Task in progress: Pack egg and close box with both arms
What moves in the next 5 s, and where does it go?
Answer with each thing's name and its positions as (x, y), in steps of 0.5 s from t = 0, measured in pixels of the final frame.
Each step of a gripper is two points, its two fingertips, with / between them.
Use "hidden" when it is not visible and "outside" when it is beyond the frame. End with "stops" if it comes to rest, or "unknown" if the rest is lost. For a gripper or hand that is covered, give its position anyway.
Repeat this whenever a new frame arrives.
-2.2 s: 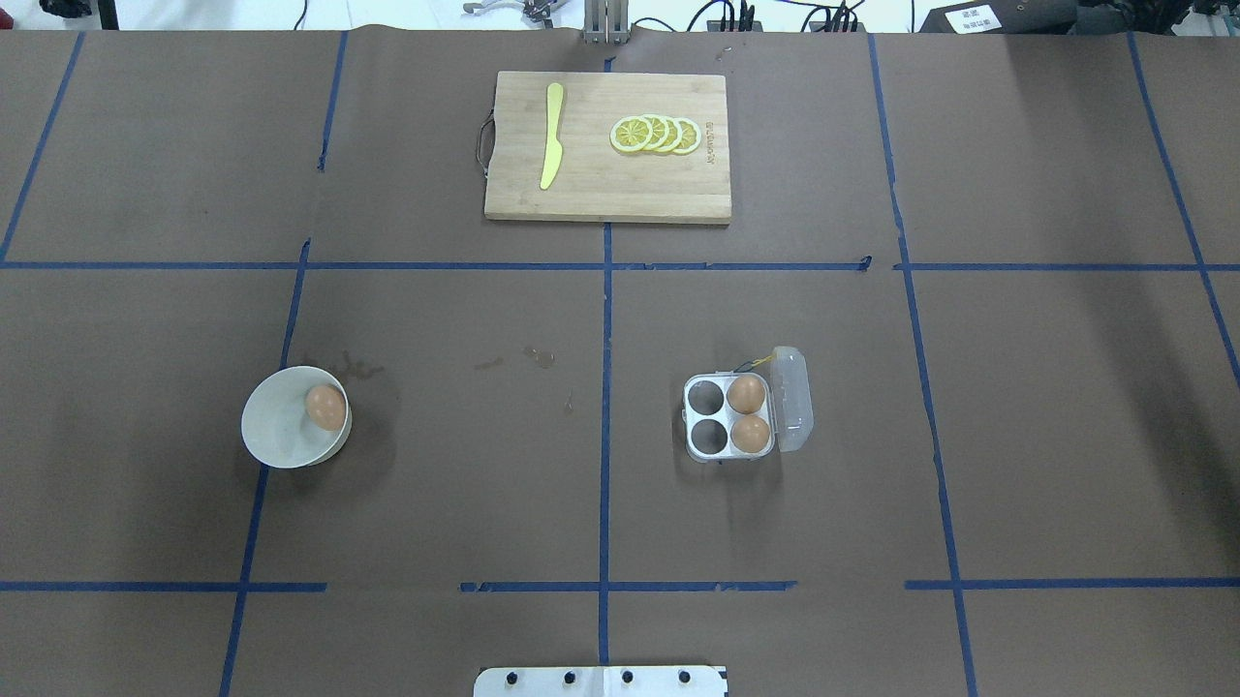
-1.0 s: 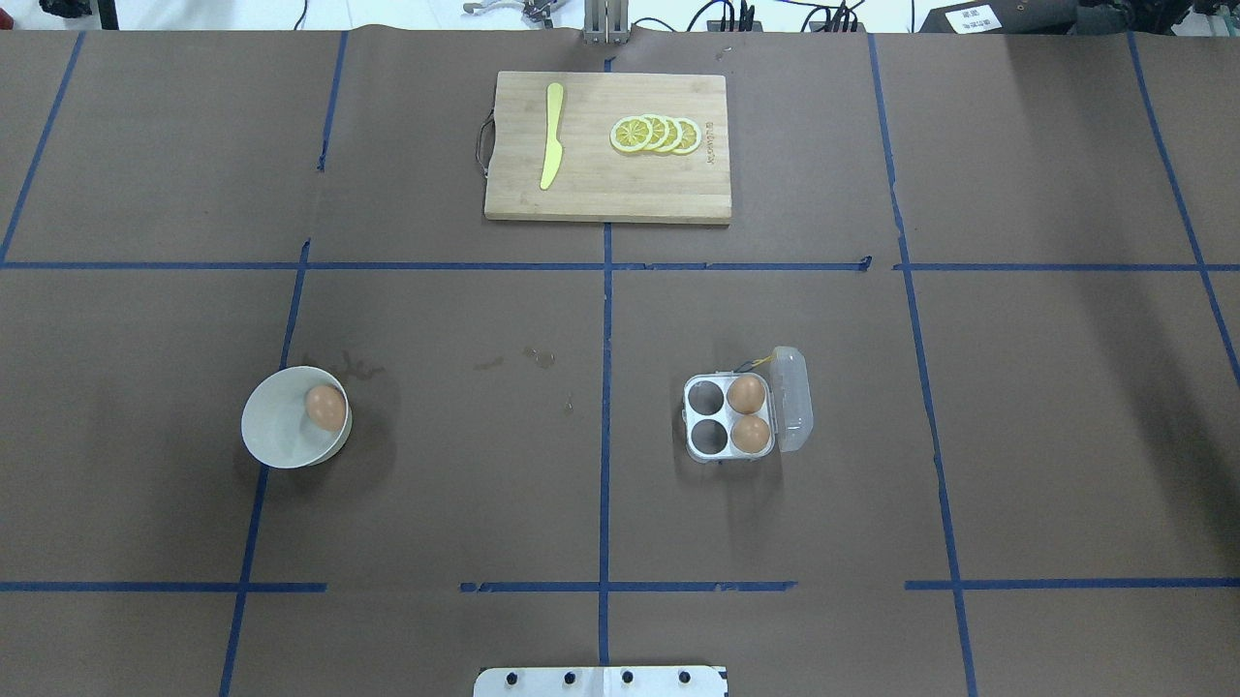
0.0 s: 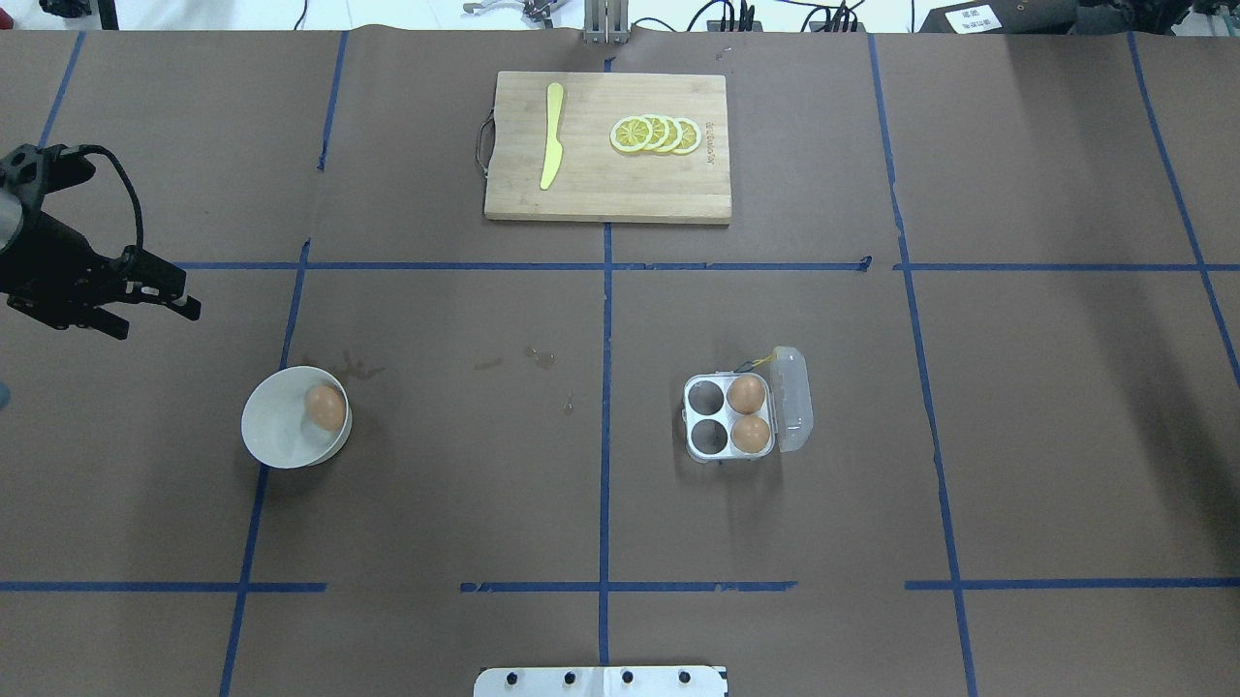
brown egg: (325, 407) (325, 407) (325, 407) (325, 407) (325, 407) (325, 410) (326, 410) (327, 409) (326, 411) (314, 414) (300, 409)
robot's left gripper: (131, 333)/(199, 316) (193, 383)/(261, 356) (267, 410)/(325, 388) (274, 413)/(326, 393) (279, 420)/(329, 401) (285, 421)/(334, 404) (289, 424)/(336, 408) (301, 421)/(347, 405) (308, 420)/(345, 407) (304, 419)/(337, 408) (277, 418)/(312, 406)
robot's right gripper: outside (1235, 238)/outside (1228, 243)/outside stops

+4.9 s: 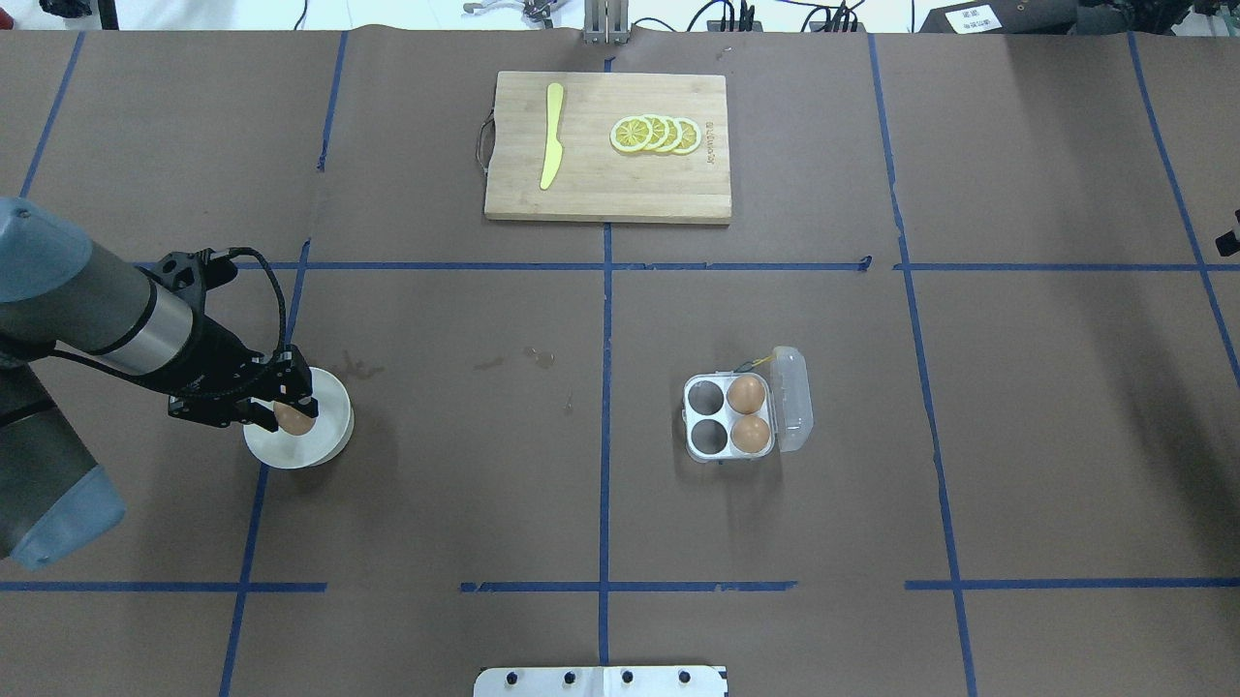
brown egg: (293, 416) (353, 384) (540, 385) (671, 412) (712, 422) (712, 424) (709, 426) (710, 429) stops
robot's left gripper: (281, 422)/(315, 410) (348, 386)/(382, 374) (539, 378)/(576, 370) (658, 413)/(696, 408) (695, 421)/(732, 417) (695, 422)/(733, 418) (691, 424)/(729, 420) (691, 424)/(729, 420) (669, 423)/(746, 416) (642, 417)/(719, 409) (488, 337)/(562, 337)
robot's right gripper: (1226, 249)/outside (1222, 246)/outside (1218, 246)/outside (1203, 249)/outside (1194, 254)/outside (1192, 256)/outside (1189, 258)/outside (1189, 259)/outside (1189, 259)/outside (1150, 261)/(1212, 259) (972, 307)/(1014, 314)

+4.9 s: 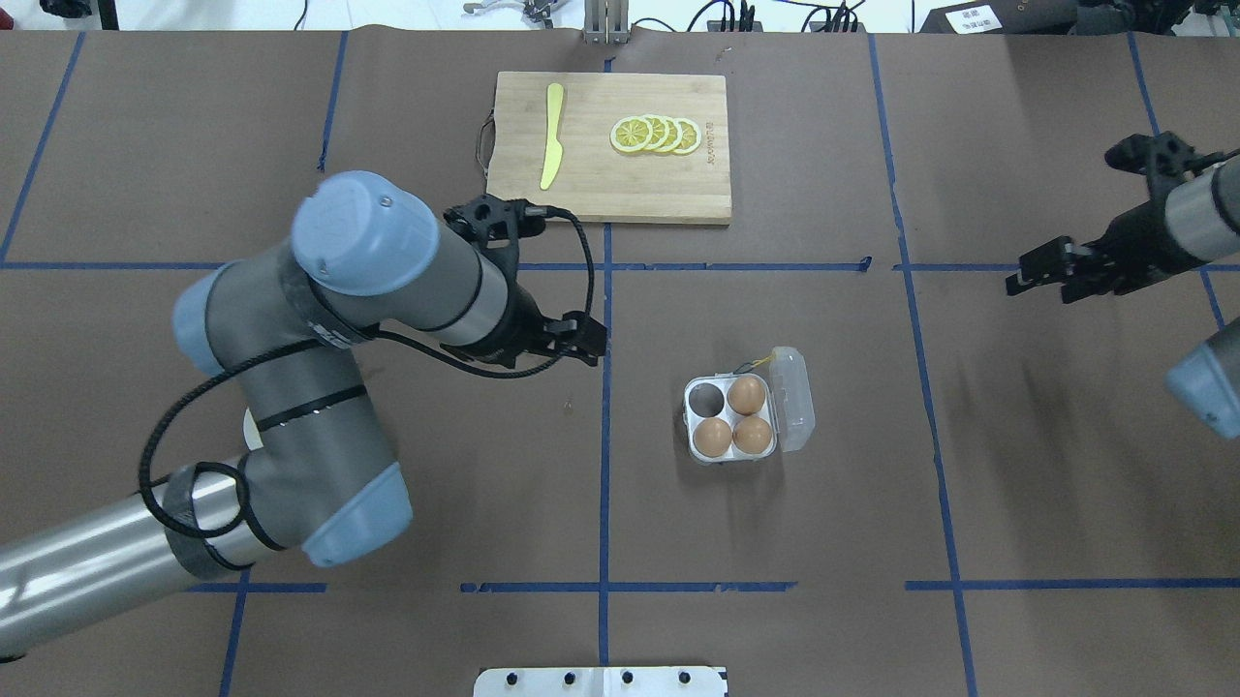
robot's left gripper: (520, 361)/(595, 359) (384, 268)/(456, 274) (323, 245)/(392, 258) (226, 213)/(293, 236) outside/(56, 224) outside outside outside outside outside outside
robot's right gripper: (1013, 289)/(1065, 295) (864, 372)/(870, 373) (698, 364)/(698, 364) (753, 312)/(753, 312) (981, 271)/(1015, 277) (1200, 276)/outside outside outside outside outside outside

